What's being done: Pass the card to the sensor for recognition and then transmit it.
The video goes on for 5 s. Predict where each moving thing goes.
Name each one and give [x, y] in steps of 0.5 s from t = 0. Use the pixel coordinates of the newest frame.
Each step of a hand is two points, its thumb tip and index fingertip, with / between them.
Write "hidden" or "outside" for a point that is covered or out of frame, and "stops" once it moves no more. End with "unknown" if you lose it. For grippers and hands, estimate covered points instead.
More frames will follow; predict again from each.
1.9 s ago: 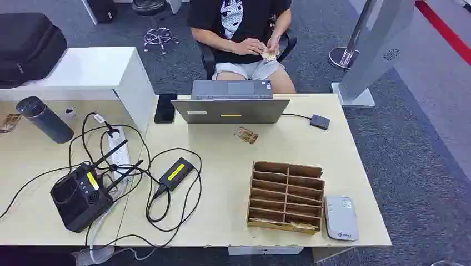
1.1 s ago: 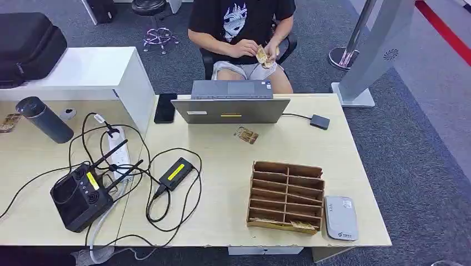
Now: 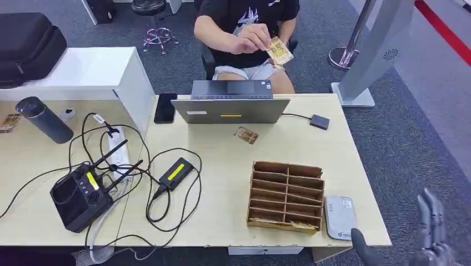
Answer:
yellow picture card: [279, 51] [261, 95] [255, 95] [307, 72] [341, 66] [346, 99] [352, 153] [358, 207] [364, 225] [354, 228] [358, 227]
robot hand: [355, 231]/[421, 195] [332, 226]/[361, 185] [325, 227]/[347, 185] [341, 132]/[368, 91] [350, 78]/[370, 48] [351, 105]/[356, 92] [357, 160]/[361, 149] [363, 215]/[366, 205] [367, 229]/[370, 218] [354, 231]/[356, 221] [355, 230]/[357, 220]
human hand on the left: [265, 48]/[271, 43] [249, 87]/[255, 85] [244, 90]/[250, 86] [291, 67]/[298, 63] [322, 62]/[329, 58] [312, 75]/[317, 73] [275, 76]/[277, 80] [238, 78]/[236, 87] [240, 78]/[238, 86] [240, 74]/[240, 79] [240, 73]/[241, 78]
human hand on the right: [274, 60]/[279, 66] [277, 57]/[280, 65] [276, 59]/[278, 65] [274, 61]/[277, 68] [274, 62]/[277, 68] [275, 61]/[277, 67] [269, 62]/[270, 68] [264, 62]/[263, 68] stops

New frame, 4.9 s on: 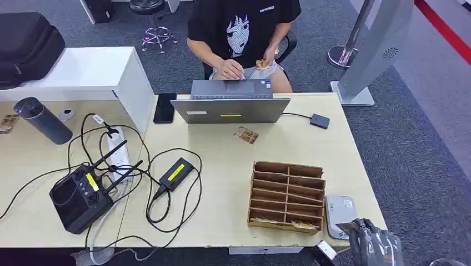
yellow picture card: [354, 229] [376, 223] [348, 182] [327, 88] [315, 43] [290, 54] [271, 64] [262, 68] [272, 60] [274, 57] [274, 55]
robot hand: [353, 231]/[355, 221] [364, 224]/[364, 215] [351, 185]/[349, 176] [331, 93]/[331, 79] [316, 49]/[317, 33] [297, 62]/[301, 31] [288, 170]/[310, 122] [285, 236]/[313, 184] [314, 238]/[329, 194] [316, 236]/[327, 193] [311, 235]/[321, 192]
human hand on the left: [240, 73]/[241, 78] [239, 73]/[239, 79] [244, 78]/[243, 86] [252, 71]/[255, 73] [275, 58]/[283, 54] [278, 56]/[287, 52] [266, 63]/[272, 61] [258, 66]/[263, 64] [239, 69]/[238, 72] [241, 71]/[239, 76] [250, 73]/[247, 78]
human hand on the right: [262, 62]/[261, 68] [261, 62]/[260, 68] [261, 62]/[259, 68] [265, 62]/[263, 68] [268, 62]/[267, 68] [272, 58]/[271, 65] [271, 60]/[270, 67] [265, 63]/[263, 70] [272, 56]/[268, 61] [274, 53]/[271, 57] [275, 51]/[271, 56]

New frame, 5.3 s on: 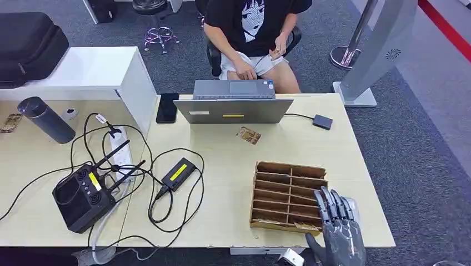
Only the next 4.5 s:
yellow-brown picture card: [302, 226] [306, 227] [307, 226] [309, 227] [311, 226] [315, 215] [311, 127] hidden hidden [274, 59]
cardboard divider box: [289, 198] [289, 198] [289, 198] [290, 202] [292, 208] [293, 209] [295, 207] [297, 207] stops
robot hand: [308, 235]/[316, 191] [305, 236]/[312, 193] [306, 232]/[309, 202] [309, 228]/[307, 216] [311, 225]/[309, 211] [316, 214]/[314, 195] [313, 123]/[315, 101] [308, 75]/[312, 54] [302, 64]/[306, 47] [337, 92]/[366, 71]
human hand on the left: [255, 74]/[252, 79] [244, 76]/[242, 82] [264, 63]/[268, 67] [271, 58]/[274, 63] [270, 57]/[274, 63] [271, 59]/[274, 65] [269, 58]/[274, 56] [274, 59]/[280, 52] [284, 61]/[292, 55] [273, 61]/[279, 58]
human hand on the right: [275, 50]/[272, 55] [264, 61]/[261, 68] [269, 60]/[267, 67] [274, 54]/[273, 61] [274, 53]/[273, 60] [274, 54]/[273, 61] [278, 55]/[276, 62] [283, 54]/[281, 62] [288, 53]/[285, 60] [280, 55]/[278, 61]

